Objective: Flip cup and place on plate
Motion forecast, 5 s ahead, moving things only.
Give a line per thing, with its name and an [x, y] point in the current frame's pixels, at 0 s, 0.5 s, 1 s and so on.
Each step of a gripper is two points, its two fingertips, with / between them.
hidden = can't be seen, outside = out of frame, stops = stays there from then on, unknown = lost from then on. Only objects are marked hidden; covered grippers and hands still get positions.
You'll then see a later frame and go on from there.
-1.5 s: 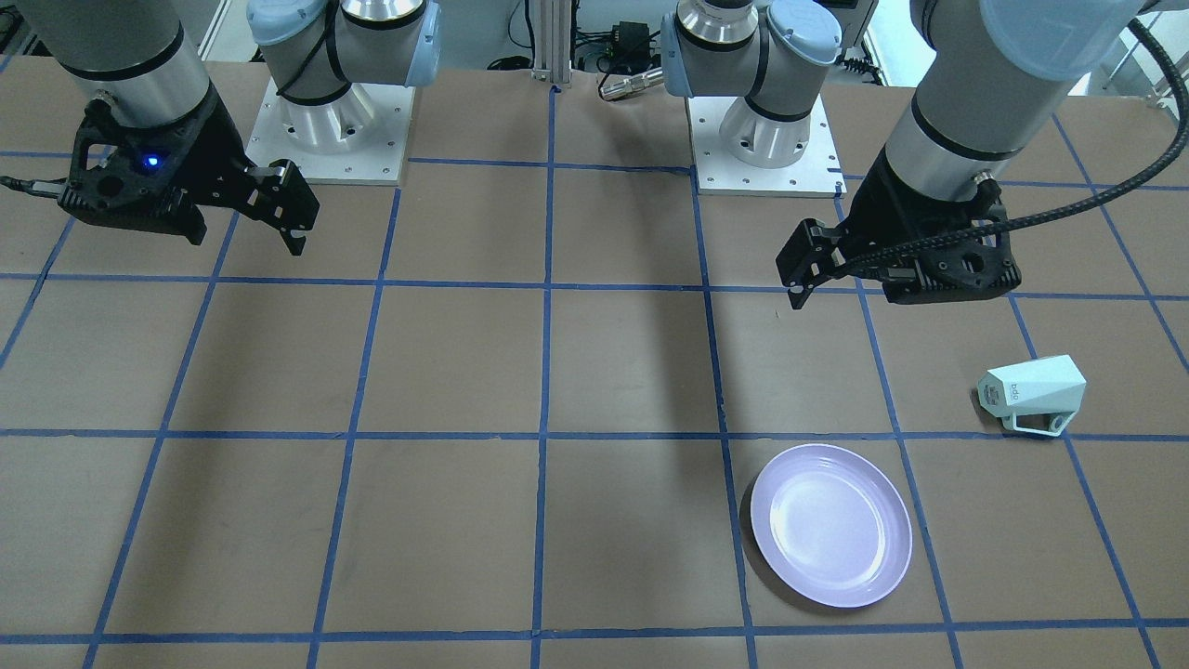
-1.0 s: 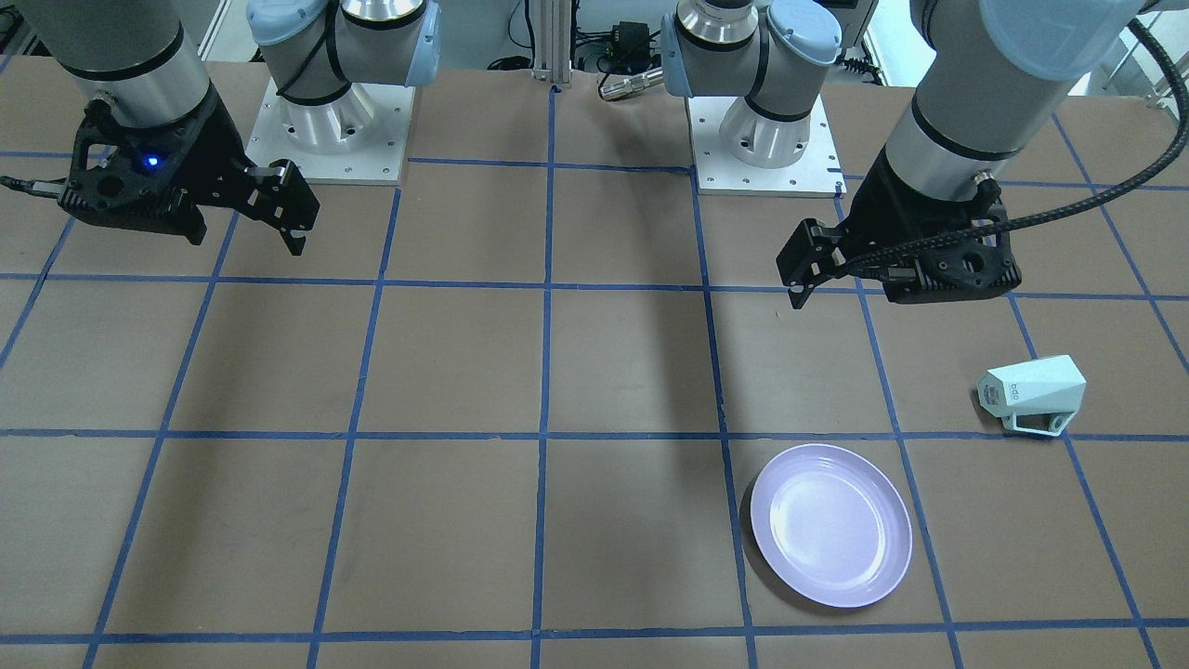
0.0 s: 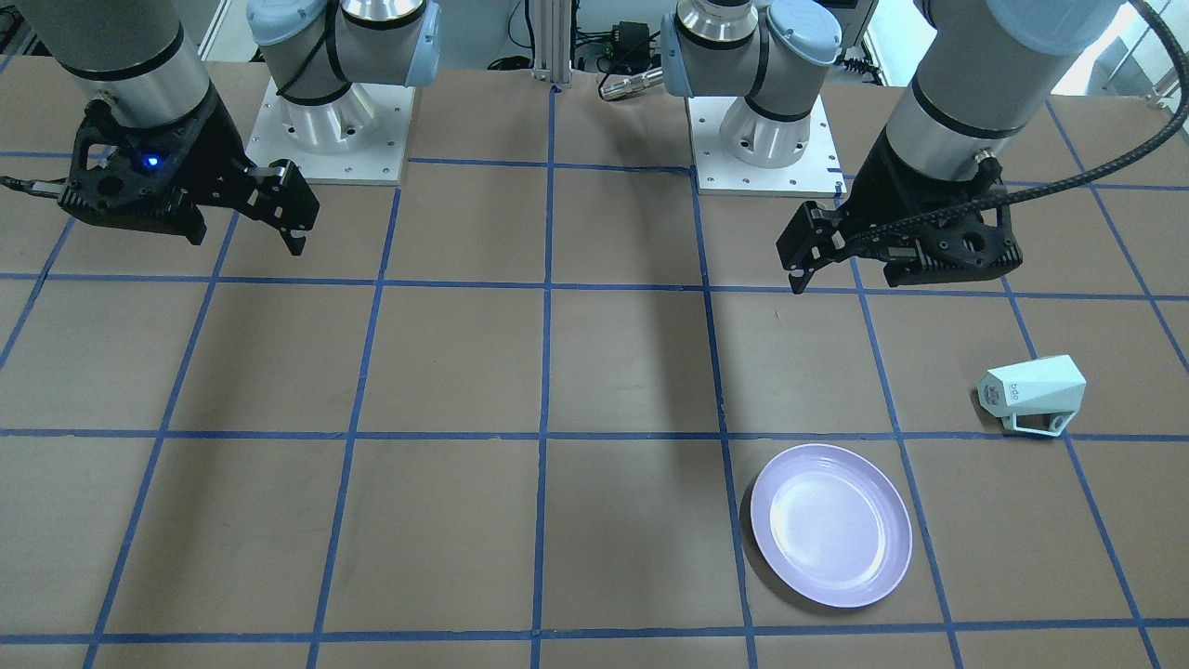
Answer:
robot's left gripper: [883, 281]/[797, 288] [885, 279]/[799, 286] [894, 283]/[808, 290] [943, 297]/[860, 306] [1033, 293]/[959, 311] [1092, 300]/[1020, 314] [1134, 312]/[1071, 318] [1156, 320]/[1101, 319] [1150, 339]/[1103, 333] [1137, 365]/[1094, 356] [1115, 386]/[1077, 374]

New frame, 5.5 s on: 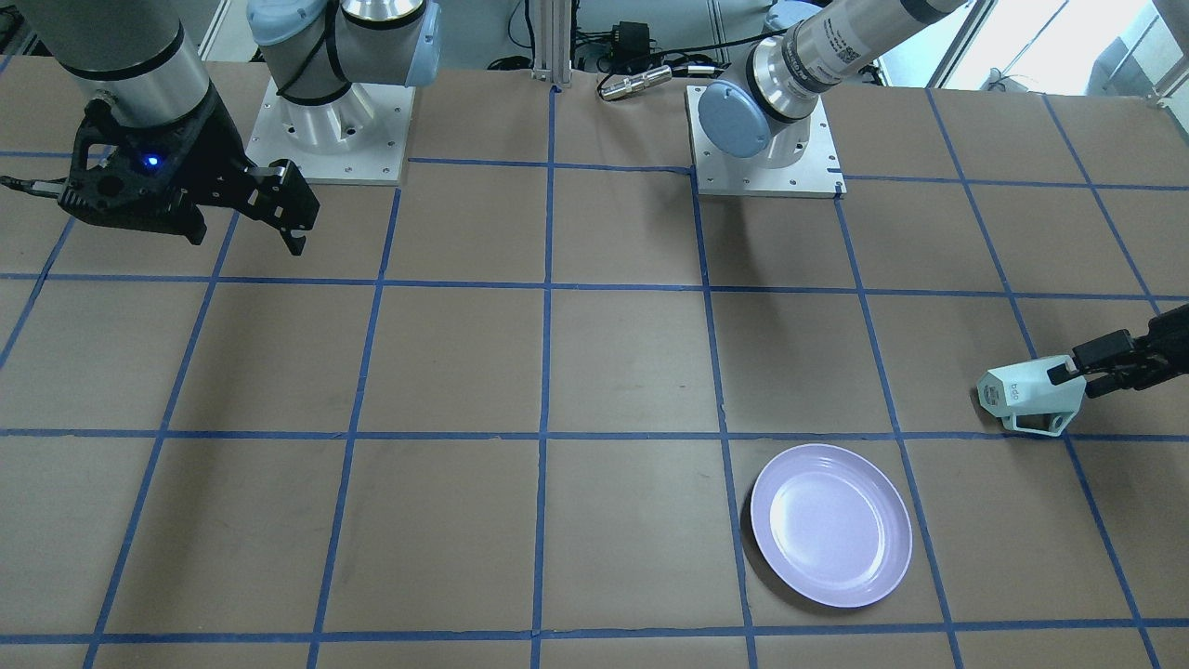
mint green faceted cup: [1033, 392] [1040, 395] [1048, 397] [1055, 399] [1078, 398] [1115, 411] [1067, 451] [991, 499] [926, 533] [887, 532] [860, 529]
robot's left gripper: [1086, 391]/[1051, 379] [1064, 393]/[1034, 382] [1052, 397]/[1032, 390] [1055, 396]/[1047, 394] [1067, 395]/[1064, 395] [1098, 402]/[1093, 401] [1072, 444]/[1064, 442] [964, 496]/[956, 493] [888, 510]/[881, 508] [845, 516]/[838, 514] [831, 514]/[824, 512]

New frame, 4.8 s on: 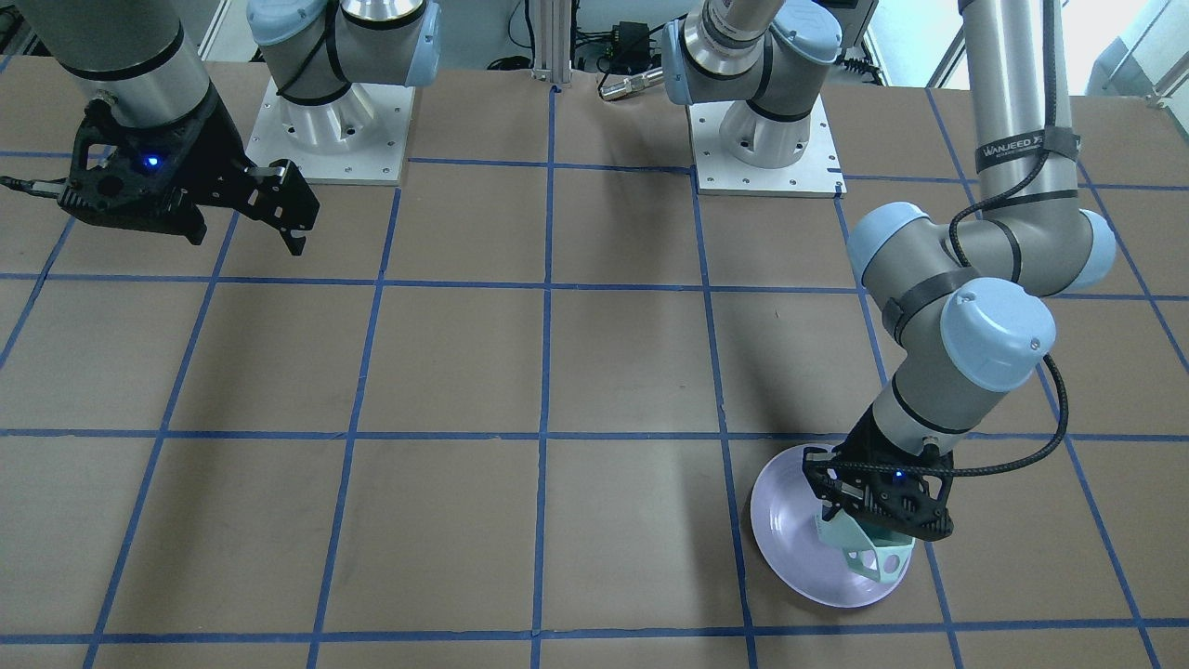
robot's left gripper: [835, 517]/[828, 515] [825, 510]/[819, 508] [844, 510]/[804, 501] [873, 489]/[797, 474] [904, 446]/[822, 437] [921, 390]/[836, 390] [880, 351]/[792, 355] [860, 311]/[772, 313] [864, 291]/[776, 294] stops

